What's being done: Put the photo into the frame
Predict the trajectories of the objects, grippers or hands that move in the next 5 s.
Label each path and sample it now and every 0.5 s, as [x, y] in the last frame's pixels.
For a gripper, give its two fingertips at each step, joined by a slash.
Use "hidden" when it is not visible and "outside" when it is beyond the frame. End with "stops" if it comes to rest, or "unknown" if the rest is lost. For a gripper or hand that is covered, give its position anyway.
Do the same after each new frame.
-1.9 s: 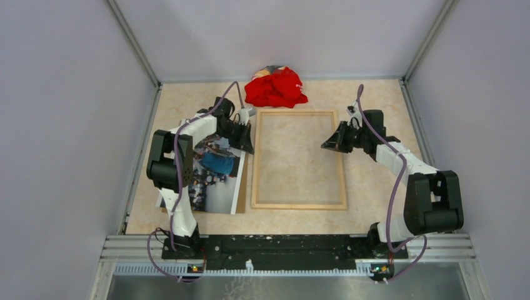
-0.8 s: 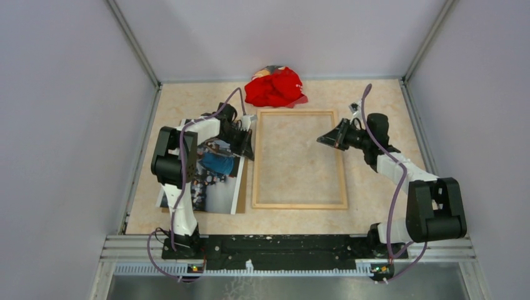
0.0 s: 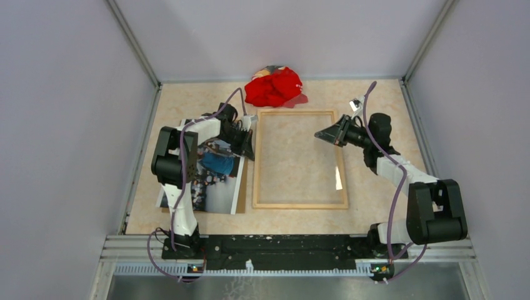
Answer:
robot's right gripper: [315, 133]/[315, 133] [313, 132]/[313, 132] [306, 134]/[306, 134] [316, 139]/[316, 139] [318, 140]/[318, 140] [320, 141]/[320, 141] [318, 141]/[318, 141] [318, 140]/[318, 140] [319, 143]/[319, 143] stops

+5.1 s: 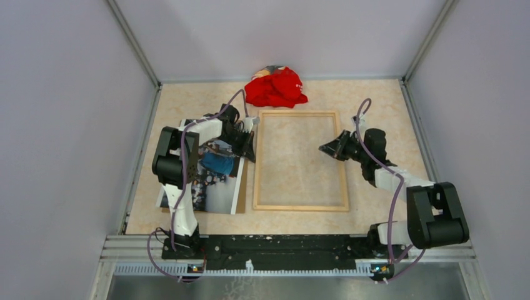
robot's right gripper: [320, 147]/[320, 147] [323, 151]/[323, 151] [321, 153]/[331, 155] [325, 152]/[331, 153] [321, 143]/[321, 143] [320, 141]/[320, 141] [318, 139]/[318, 139] [321, 139]/[321, 139] [321, 141]/[321, 141] [320, 139]/[320, 139] [317, 139]/[317, 139]

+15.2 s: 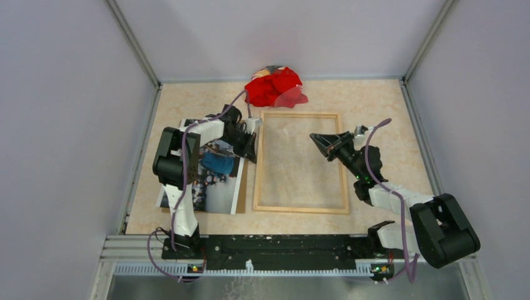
clear plastic sheet: [296, 152] [296, 152] [295, 151] [296, 152] [299, 155] [300, 157] [300, 158] stops
robot's right gripper: [312, 134]/[311, 134] [311, 133]/[311, 133] [307, 131]/[307, 131] [309, 133]/[309, 133] [316, 138]/[316, 138] [319, 144]/[319, 144] [323, 144]/[323, 144] [326, 144]/[326, 144] [324, 145]/[324, 145] [321, 148]/[324, 150] [320, 147]/[333, 153]

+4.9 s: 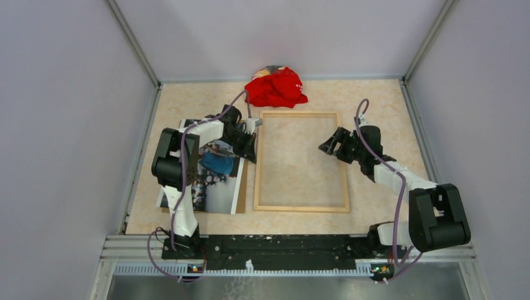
robot's left gripper: [256, 162]/[256, 162] [256, 162]/[256, 162] [256, 162]/[256, 162] [259, 163]/[259, 163] [243, 139]/[248, 141] [171, 140]/[182, 141] [157, 155]/[161, 155] [169, 159]/[172, 160] [181, 155]/[184, 156] [178, 139]/[182, 140] [174, 146]/[177, 147]
robot's right gripper: [320, 147]/[332, 152] [323, 147]/[339, 153] [325, 145]/[344, 152] [329, 145]/[348, 152] [296, 150]/[317, 152] [241, 122]/[262, 125] [235, 162]/[256, 162] [230, 158]/[250, 160] [232, 152]/[250, 158] [239, 146]/[257, 151] [238, 136]/[257, 142]

